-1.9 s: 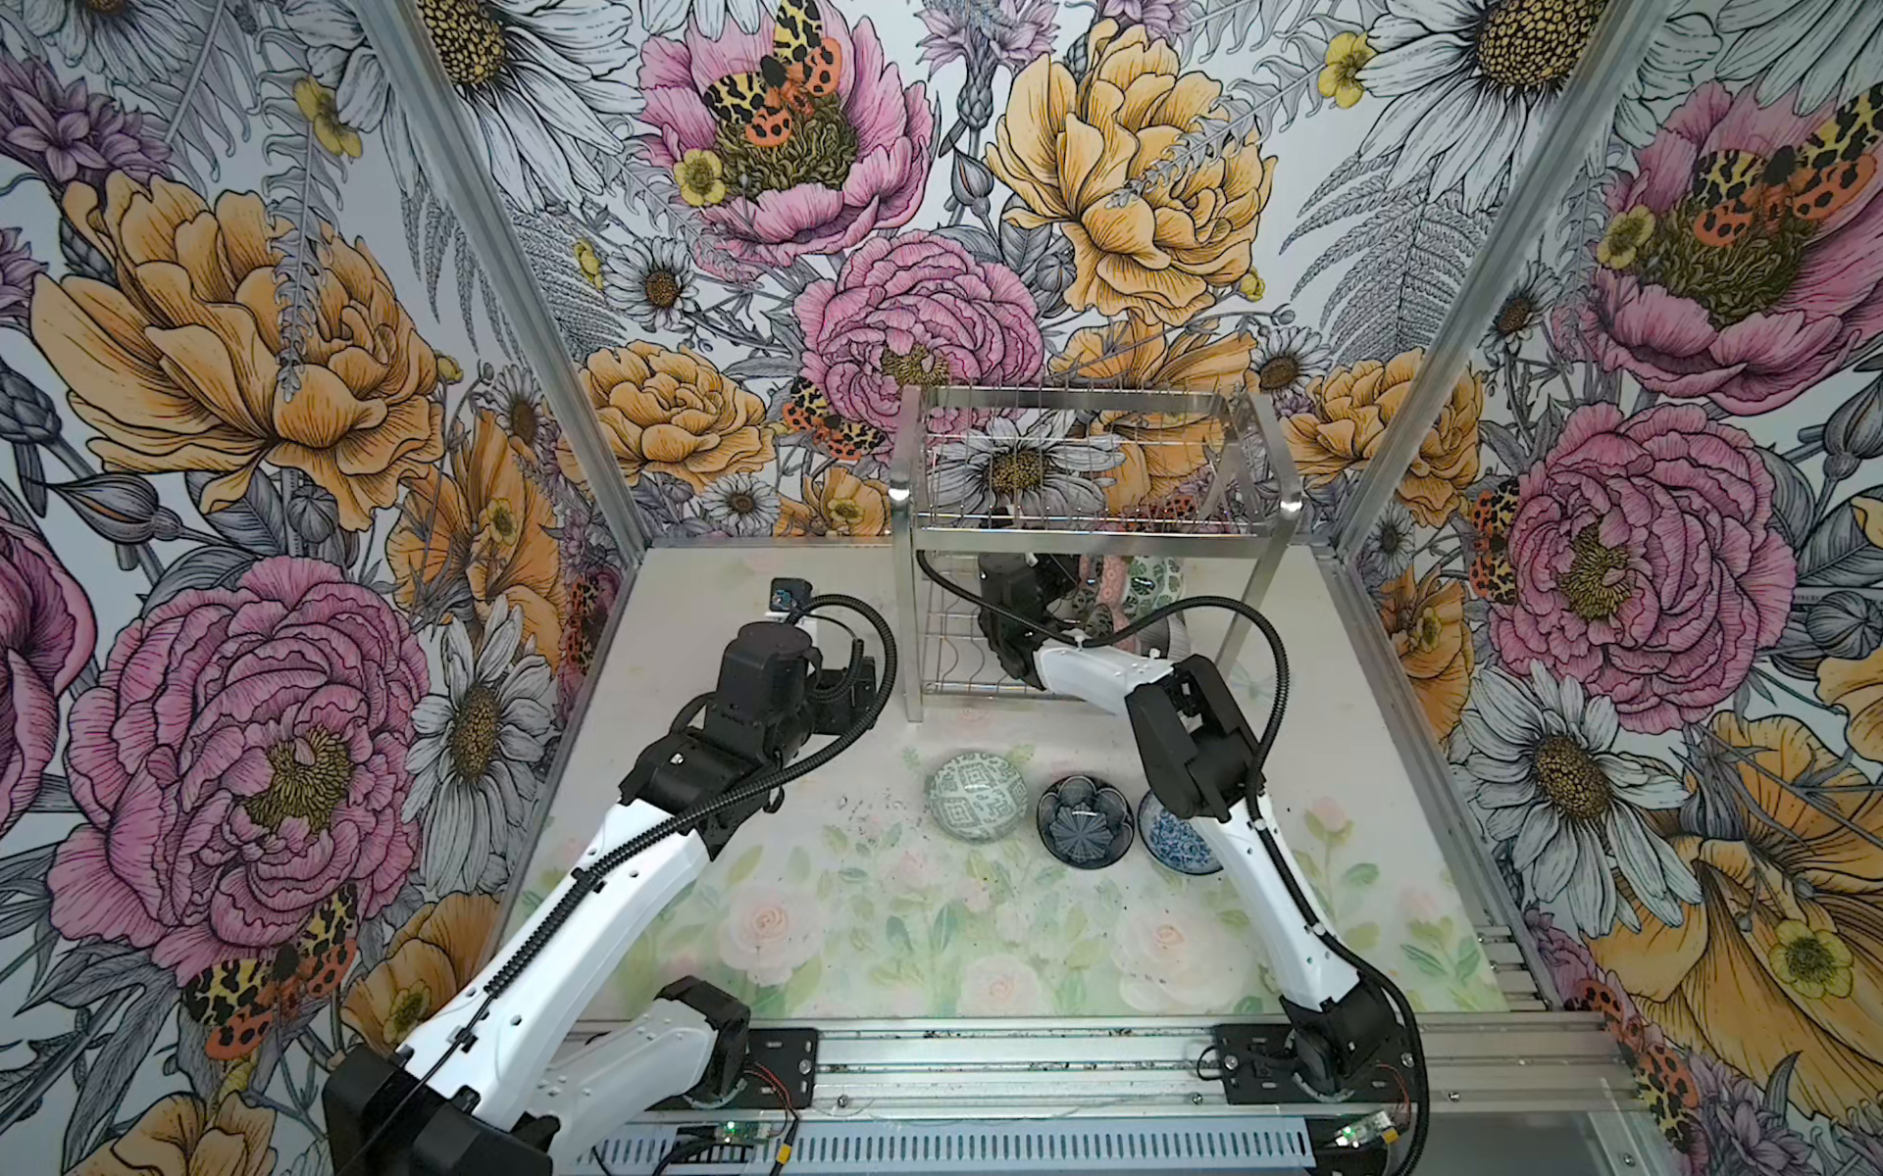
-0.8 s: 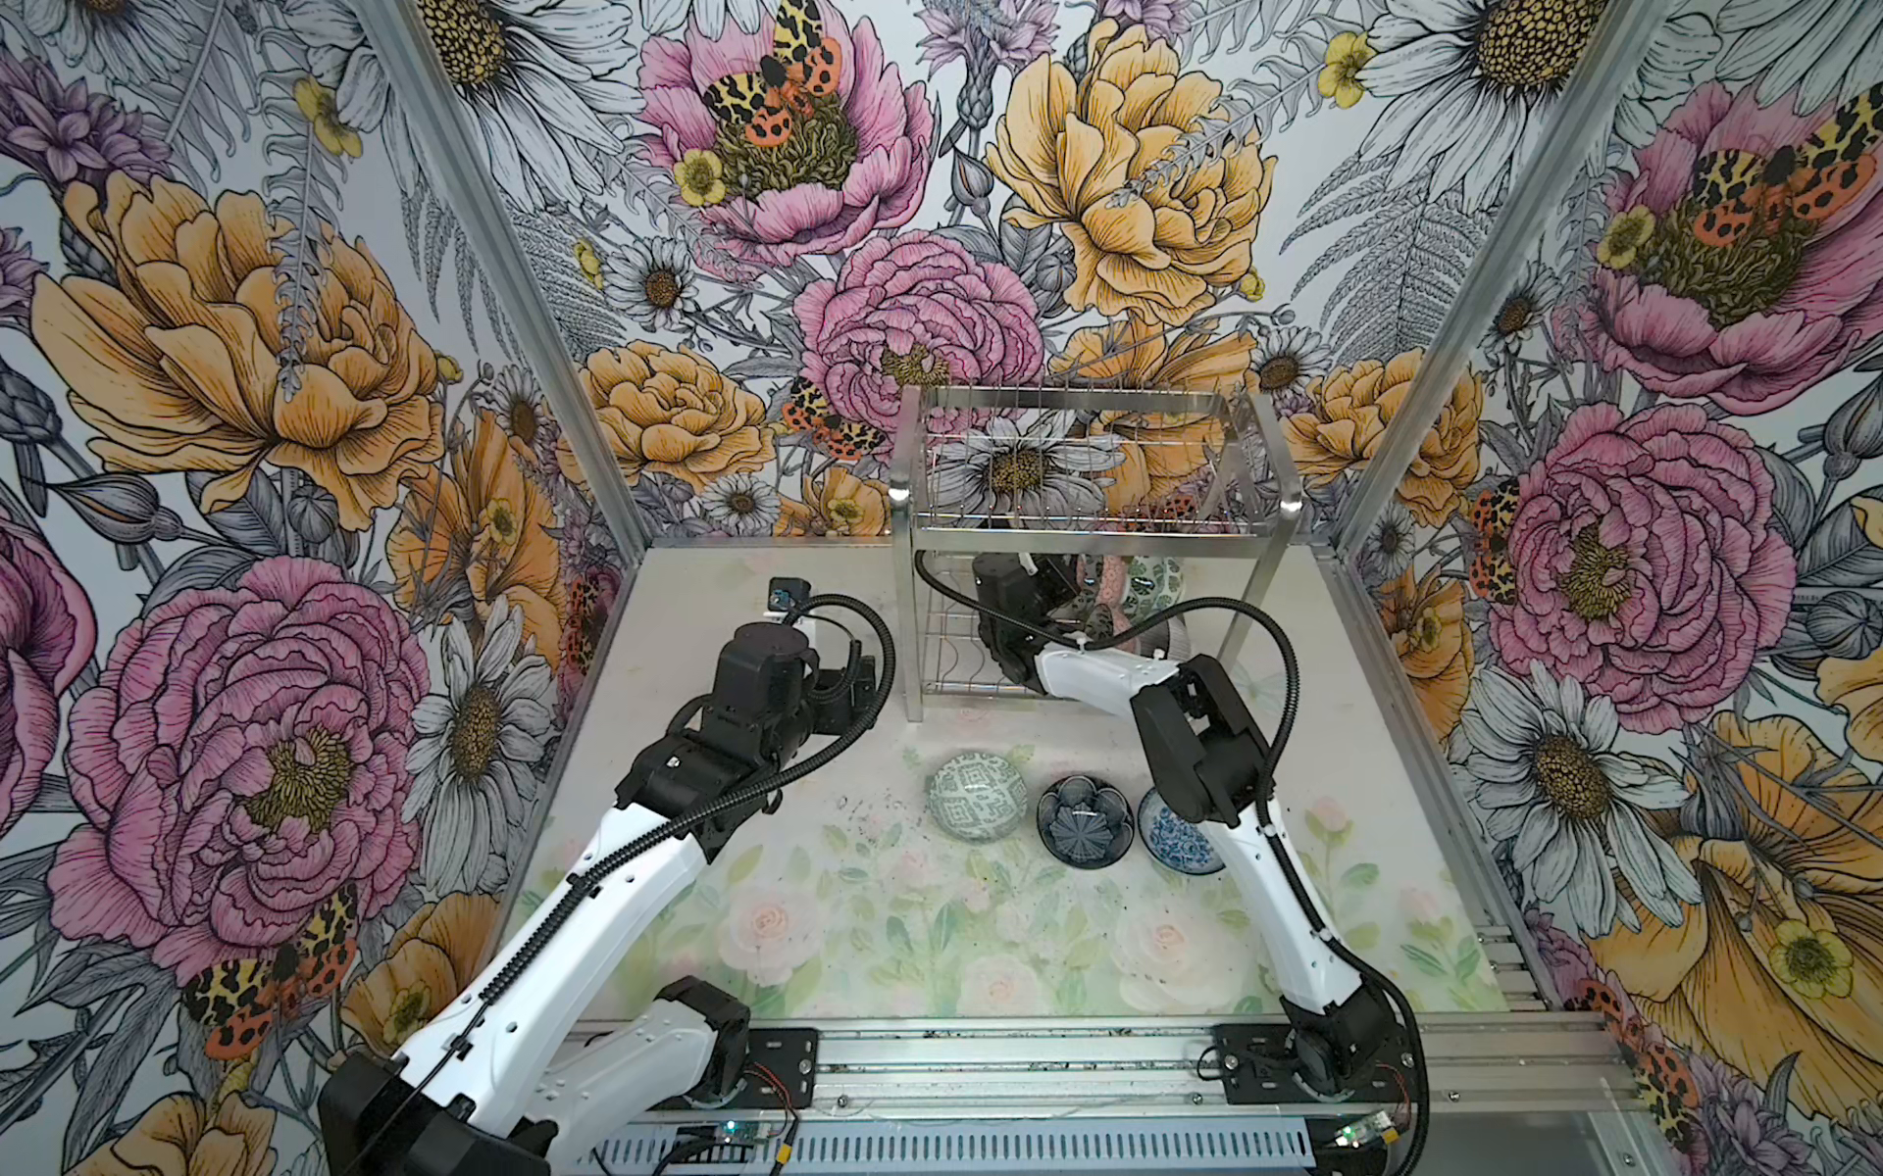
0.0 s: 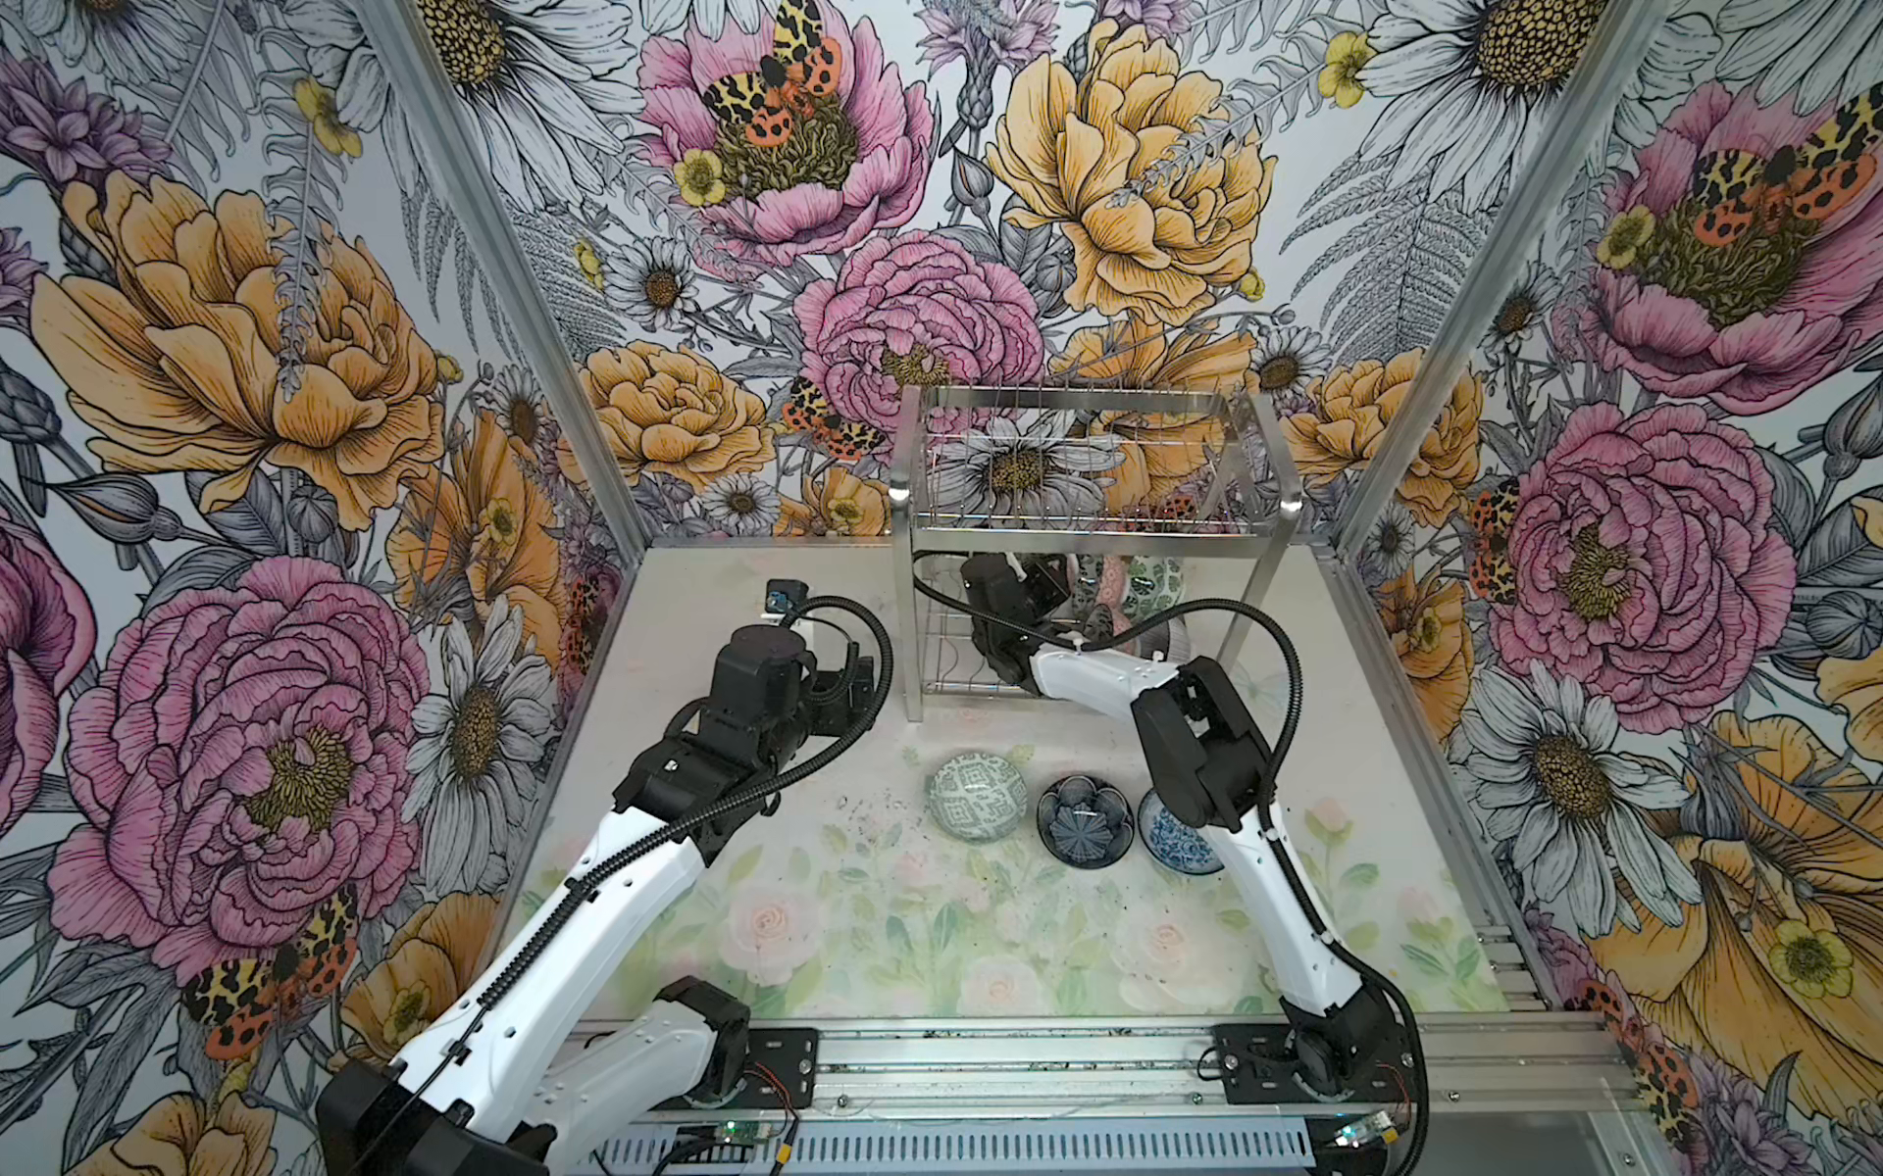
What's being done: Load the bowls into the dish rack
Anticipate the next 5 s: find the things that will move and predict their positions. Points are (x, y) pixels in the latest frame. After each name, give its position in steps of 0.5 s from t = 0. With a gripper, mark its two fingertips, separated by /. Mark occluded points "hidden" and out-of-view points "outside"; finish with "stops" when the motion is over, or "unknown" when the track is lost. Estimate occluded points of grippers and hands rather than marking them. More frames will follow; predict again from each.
pale green patterned bowl: (974, 794) (974, 794) (974, 794) (974, 794) (975, 794) (977, 794) (979, 794) (978, 768) (976, 725) (974, 682) (1004, 652)
robot's left gripper: (785, 659)/(870, 664) (786, 658)/(871, 663) (786, 660)/(870, 665) (791, 669)/(875, 671) (817, 698)/(899, 704) (867, 769)/(941, 770) (902, 801)/(958, 801) (936, 791)/(952, 791) (916, 779)/(920, 779) (916, 676)/(920, 676) (944, 646)/(948, 646)
robot's right gripper: (1053, 563)/(1064, 555) (1040, 580)/(1067, 557) (1027, 592)/(1075, 552) (1018, 651)/(1071, 606) (1068, 651)/(1148, 620) (1116, 661)/(1198, 642) (1116, 669)/(1195, 650) (1114, 672)/(1191, 653) (1108, 673)/(1185, 653) (1035, 664)/(1110, 638) (1012, 672)/(1050, 663)

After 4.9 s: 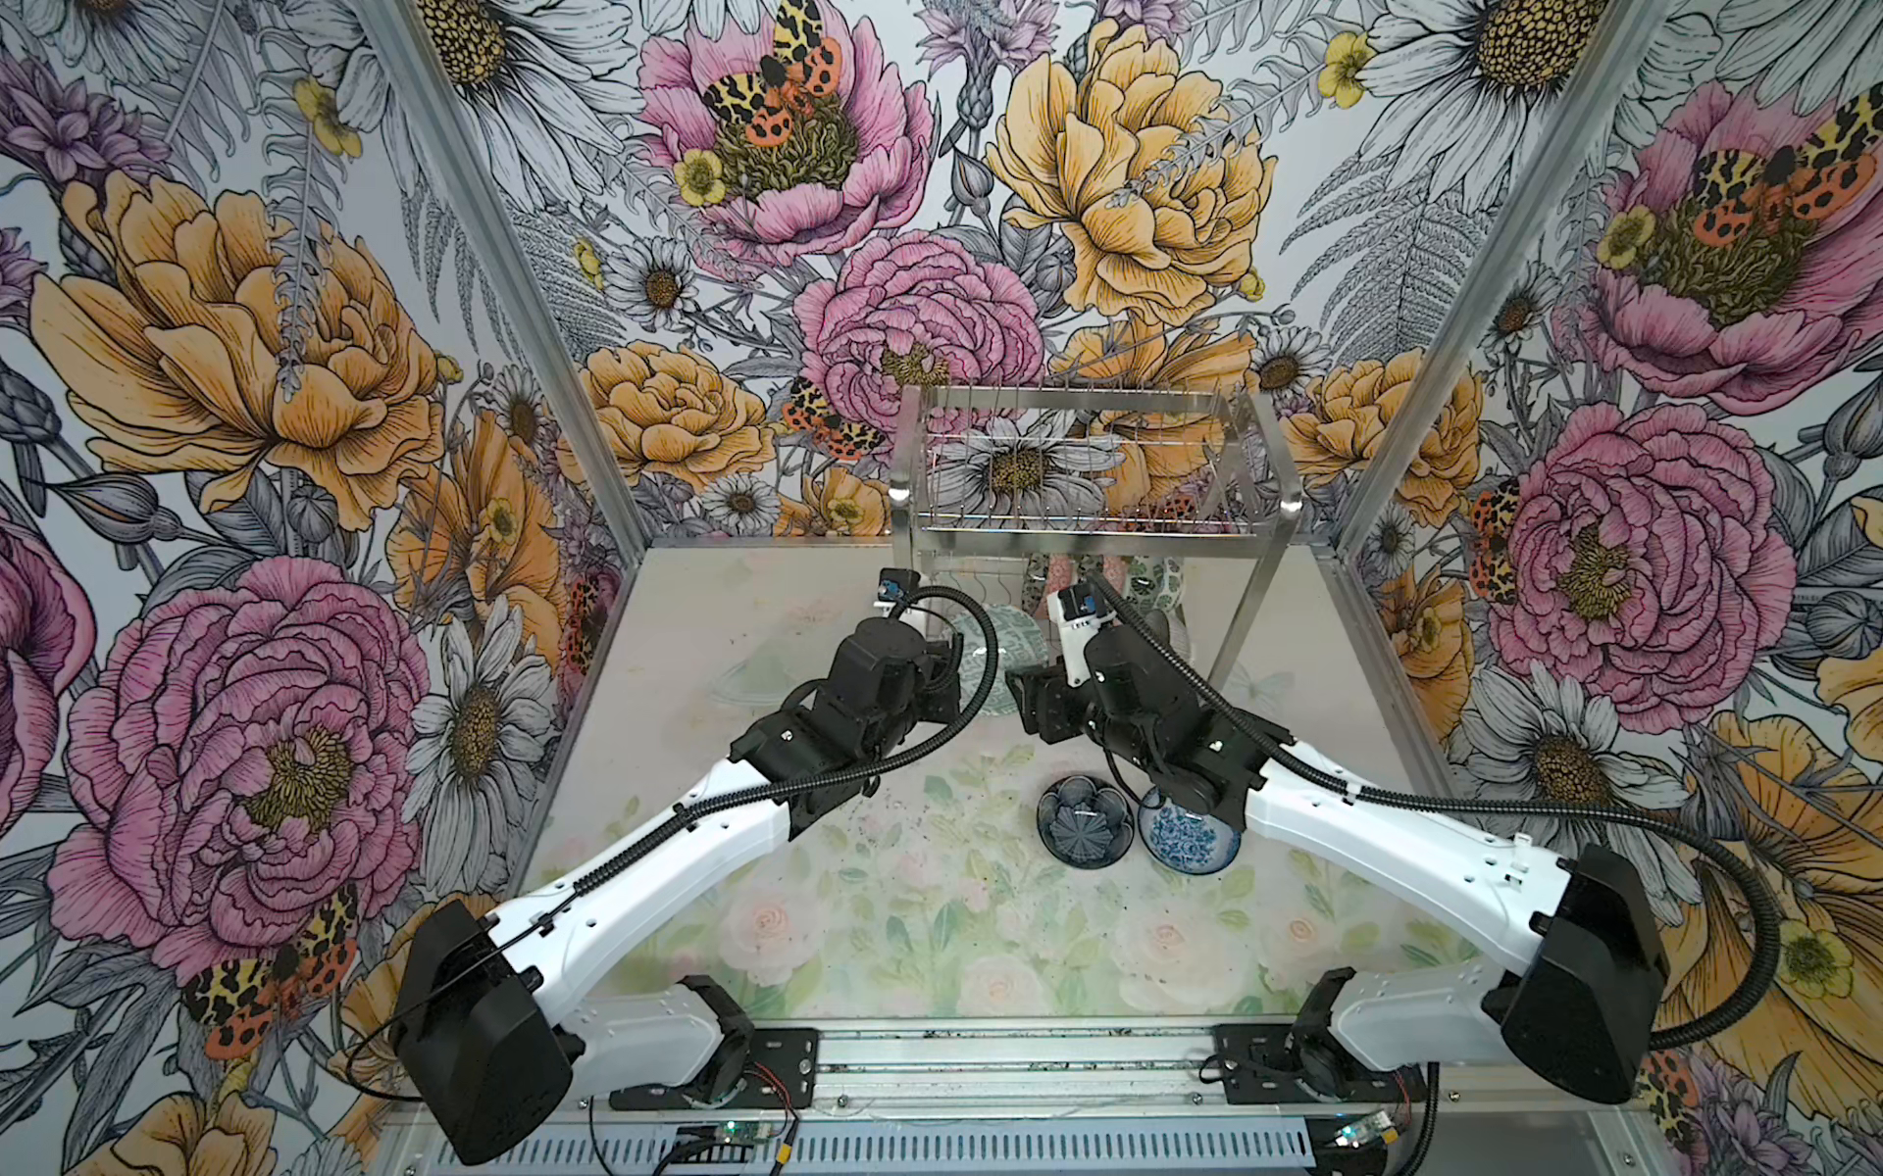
robot's left gripper: (943, 647)/(947, 648) (947, 646)/(951, 647) (892, 639)/(968, 647) (795, 637)/(882, 637) (786, 649)/(872, 649) stops
robot's right gripper: (1009, 675)/(1059, 661) (1028, 645)/(1031, 645) (1033, 652)/(1038, 651) (1072, 645)/(1077, 644) (1078, 635)/(1083, 634) (1095, 620)/(1098, 619) (1087, 618)/(1091, 617) (1090, 614)/(1093, 613) (1084, 615)/(1089, 612) (1071, 619)/(1084, 613) (1058, 624)/(1081, 612)

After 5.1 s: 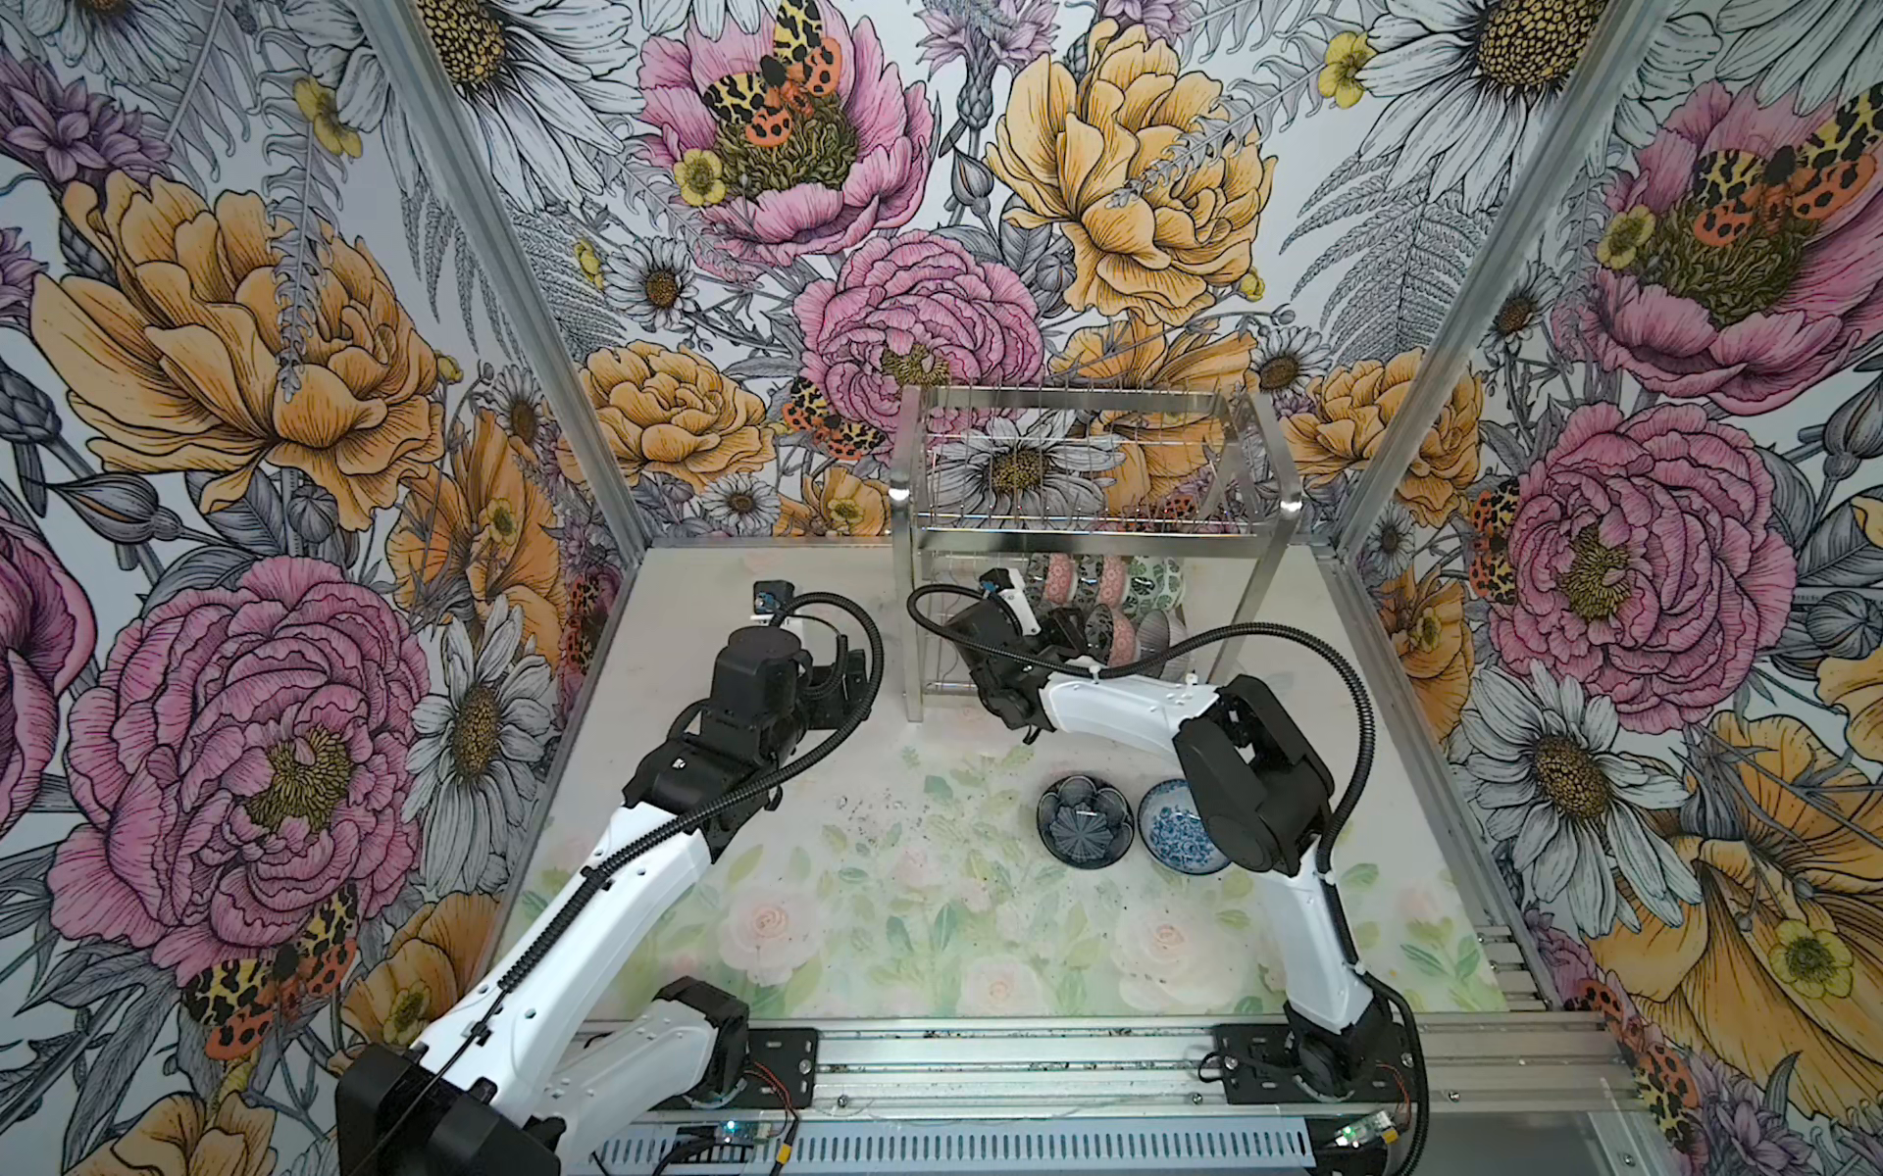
dark navy patterned bowl: (1086, 820) (1086, 820) (1086, 820) (1086, 820) (1086, 820) (1086, 820) (1086, 821) (1083, 821) (1039, 761) (1002, 695) (994, 670)
robot's left gripper: (779, 659)/(862, 657) (782, 660)/(865, 658) (791, 674)/(873, 672) (855, 699)/(936, 708) (959, 768)/(1034, 787) (1014, 792)/(1080, 812) (1038, 813)/(1067, 822) (1053, 814)/(1059, 816) (983, 734)/(990, 735) (942, 680)/(948, 680) (941, 662)/(948, 662)
robot's right gripper: (1055, 625)/(1082, 612) (1021, 630)/(1083, 599) (1018, 675)/(1084, 636) (1089, 652)/(1173, 629) (1115, 667)/(1198, 652) (1124, 670)/(1207, 657) (1130, 668)/(1211, 656) (1134, 670)/(1215, 657) (1117, 680)/(1197, 667) (1011, 680)/(1085, 658) (999, 662)/(1031, 657)

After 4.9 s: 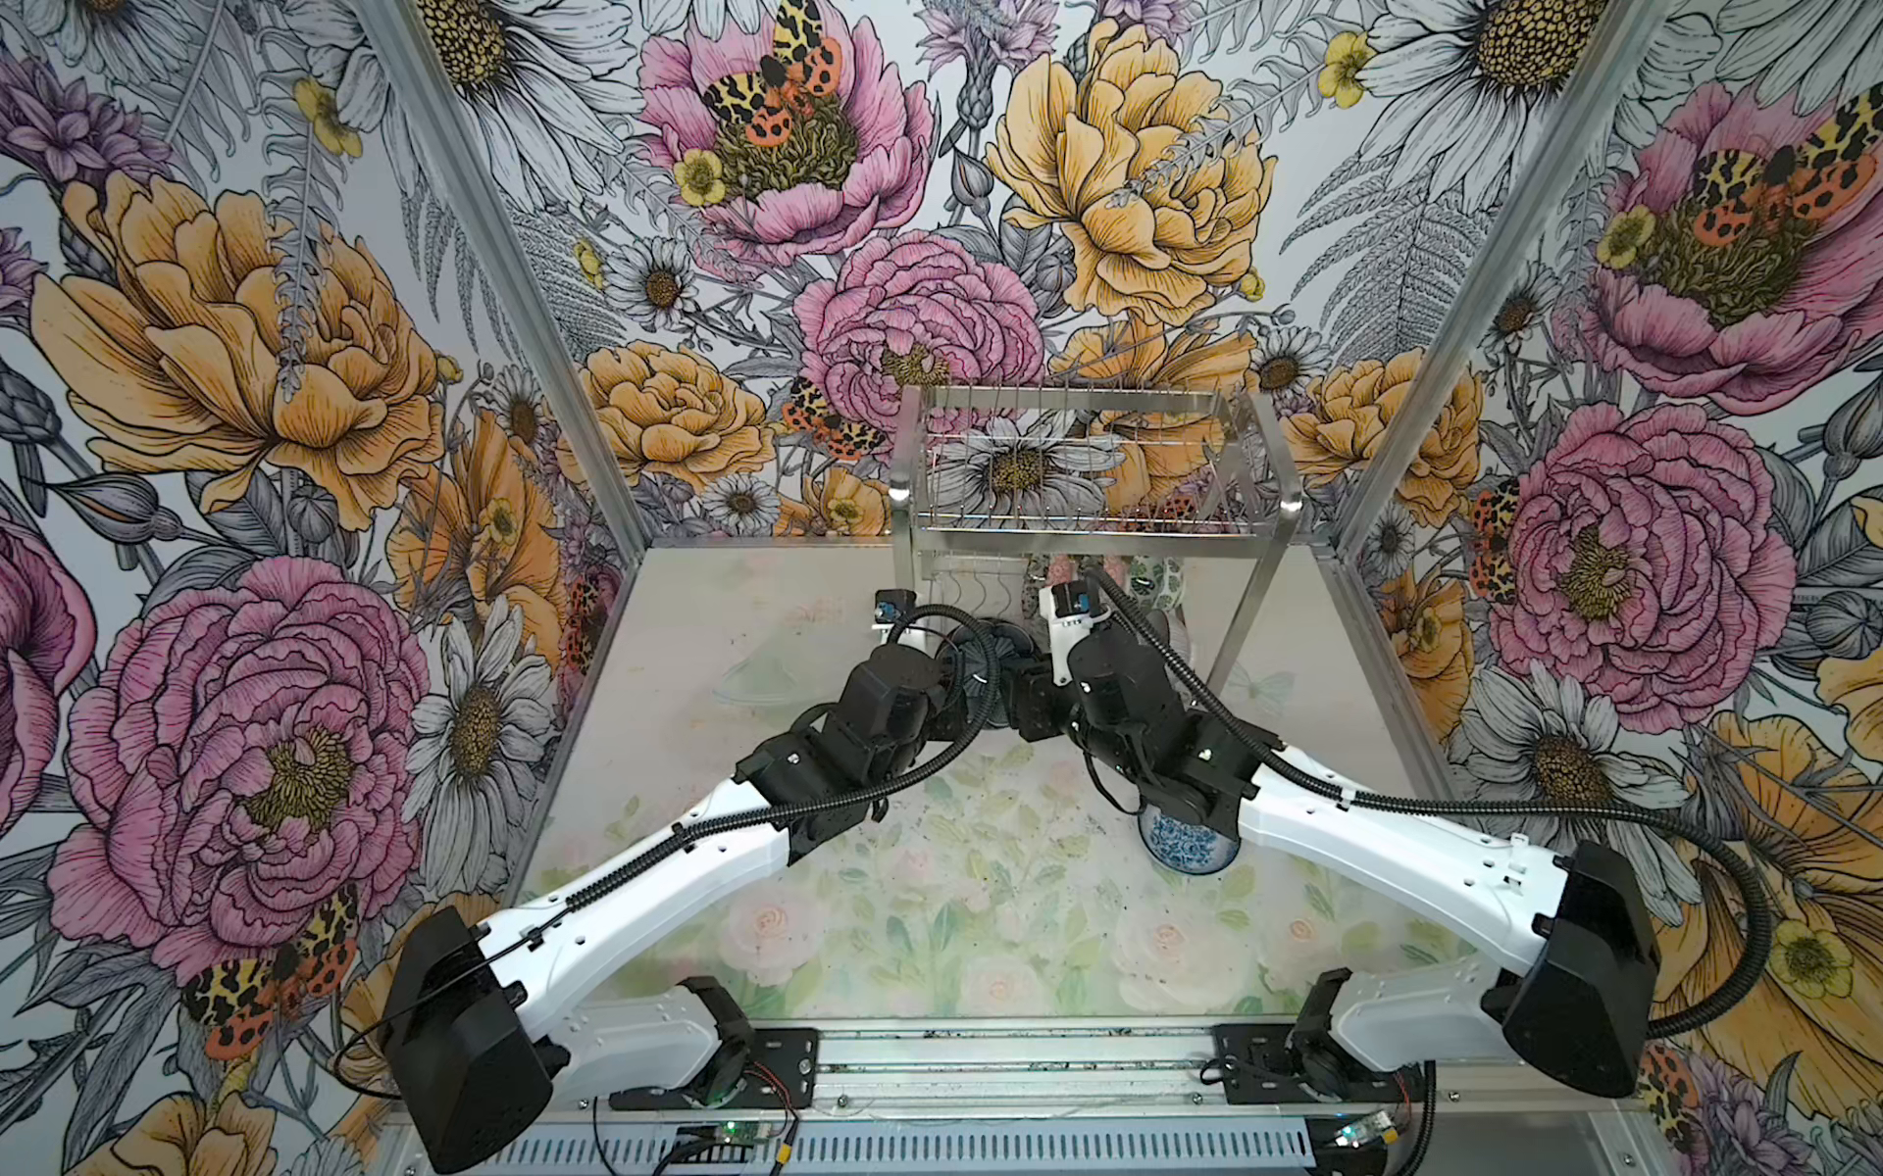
dark navy patterned bowl: (994, 670) (988, 668) (986, 667) hidden hidden hidden hidden hidden hidden (994, 582) (994, 582)
robot's left gripper: (943, 663)/(950, 663) (929, 657)/(937, 657) (835, 644)/(920, 642) (793, 649)/(879, 645) (782, 653)/(866, 647) stops
robot's right gripper: (995, 666)/(1036, 660) (1009, 653)/(1014, 652) (1034, 650)/(1040, 649) (1059, 640)/(1065, 638) (1025, 612)/(1029, 610) (1022, 582)/(1026, 580) (1015, 569)/(1019, 567) (1005, 554)/(1008, 553) (1020, 547)/(1024, 546) stops

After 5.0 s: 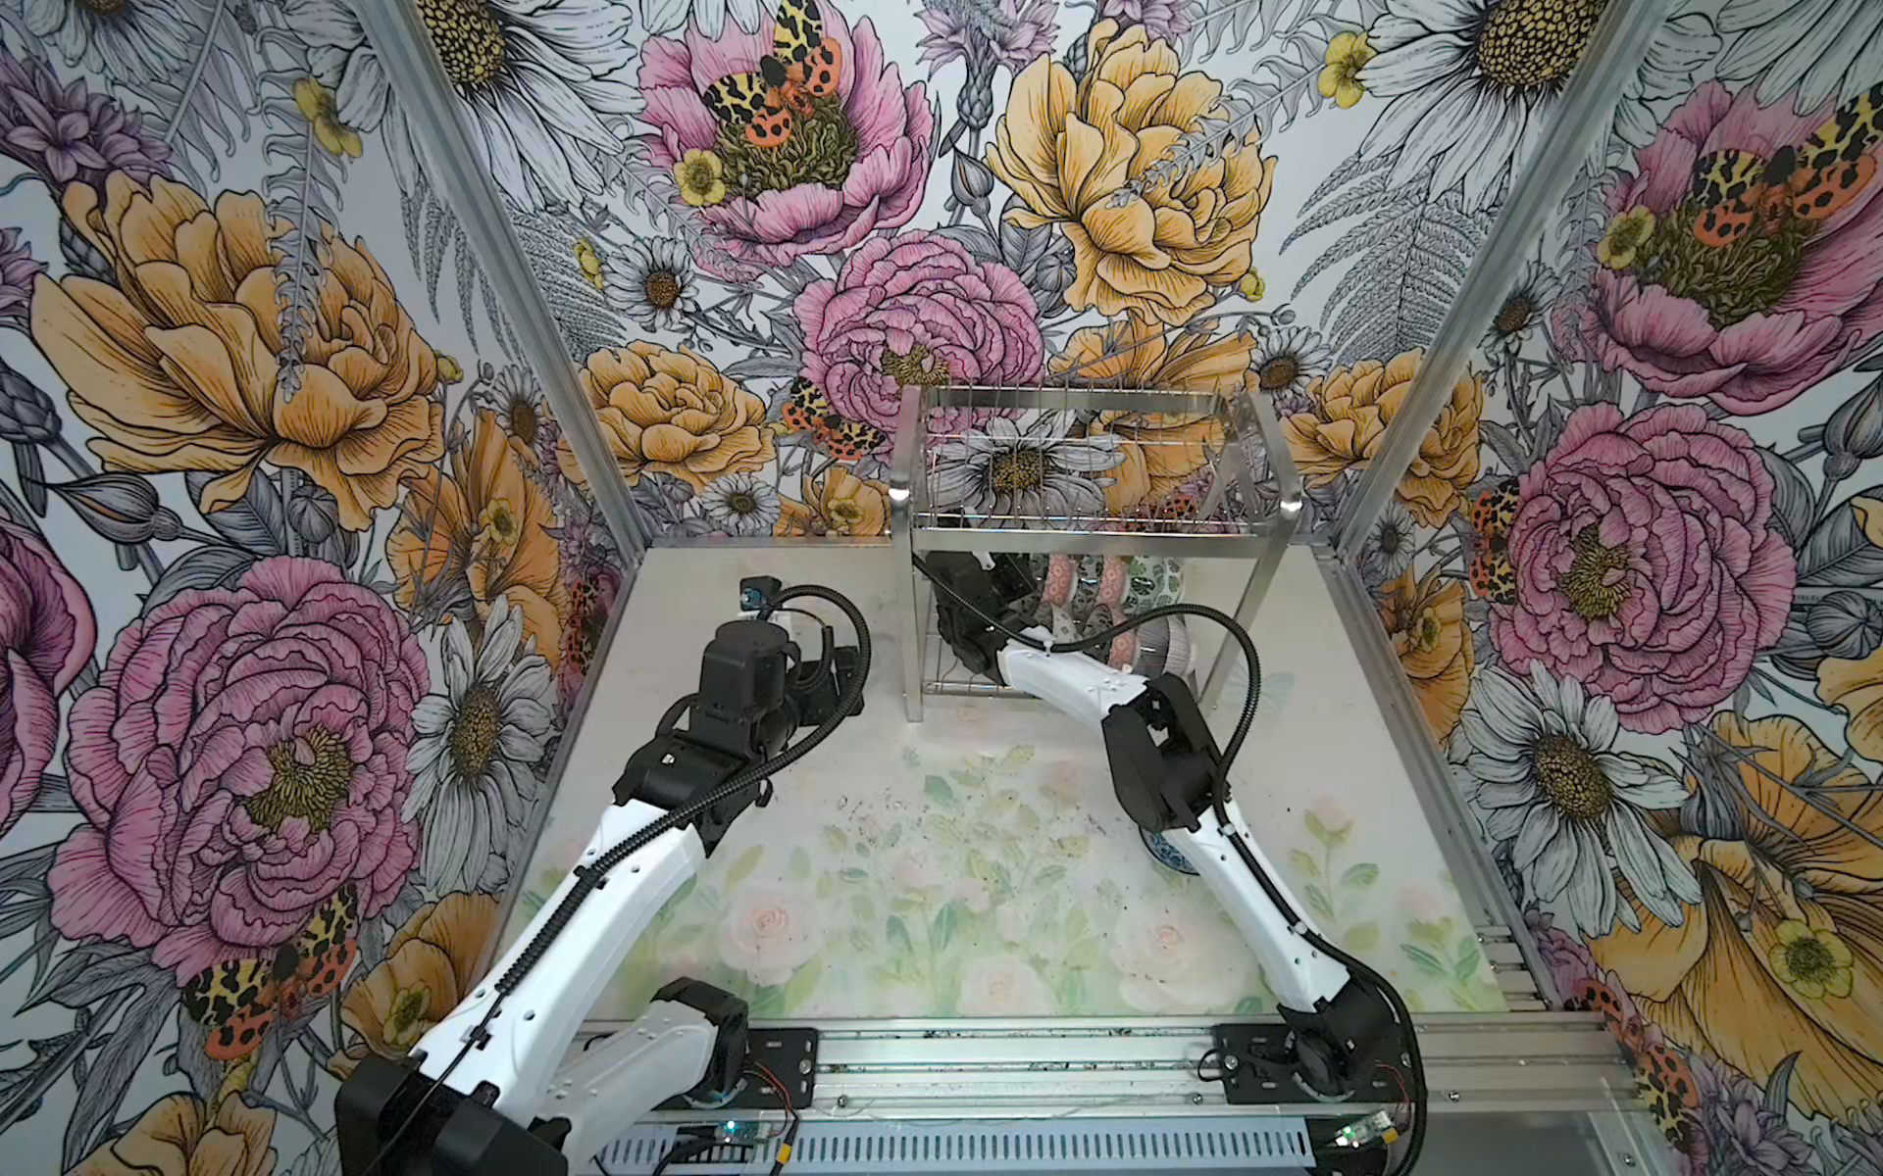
robot's left gripper: (773, 660)/(855, 654) (773, 660)/(855, 653) (774, 658)/(856, 652) (773, 656)/(856, 650) (773, 656)/(856, 650) (772, 658)/(854, 651) (794, 668)/(877, 669) (885, 706)/(967, 723) (995, 763)/(1069, 783) (1082, 784)/(1153, 807) (1113, 799)/(1168, 817)
robot's right gripper: (1022, 547)/(1025, 546) (1013, 552)/(1021, 547) (1000, 569)/(1017, 557) (986, 588)/(1023, 560) (985, 592)/(1037, 555) (999, 617)/(1060, 578) (1037, 649)/(1110, 608) (1138, 663)/(1225, 639) (1156, 675)/(1242, 653) (1167, 667)/(1253, 649) (1169, 666)/(1255, 648)

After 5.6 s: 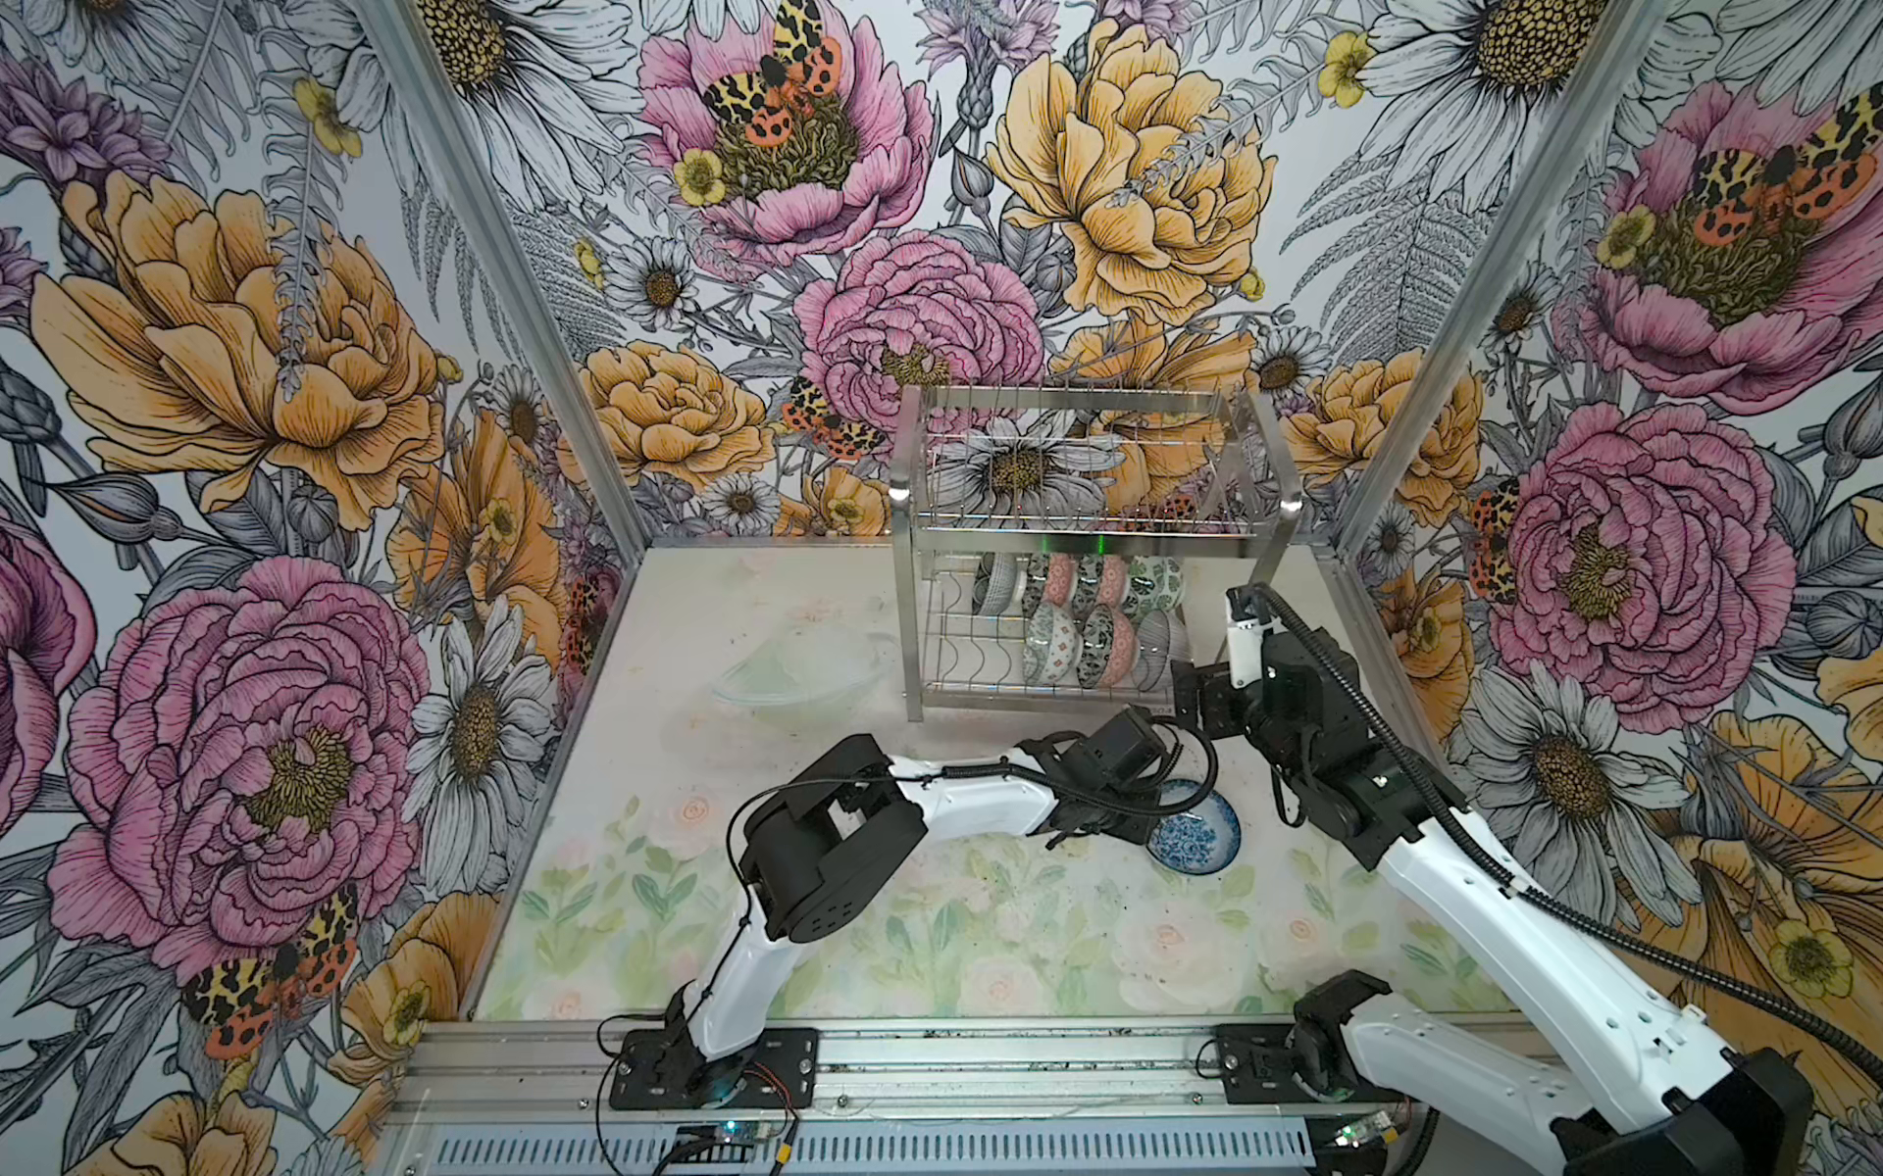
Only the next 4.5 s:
blue and white floral bowl: (1189, 826) (1167, 818) (1127, 803) (1048, 713) (1001, 650) (1005, 648) (1008, 647) (999, 652) (980, 659) hidden
robot's left gripper: (1130, 811)/(1161, 821) (1145, 813)/(1151, 815) (1084, 785)/(1090, 786) (974, 691)/(981, 692) (942, 639)/(949, 640) (952, 633)/(958, 634) (948, 640)/(955, 641) (829, 635)/(919, 633) (759, 646)/(850, 640) (760, 646)/(848, 641)
robot's right gripper: (1175, 664)/(1261, 647) (1179, 662)/(1265, 646) (1181, 660)/(1268, 644) (1129, 659)/(1208, 634) (1038, 668)/(1106, 640) (1028, 636)/(1061, 628) (1033, 628)/(1039, 626) stops

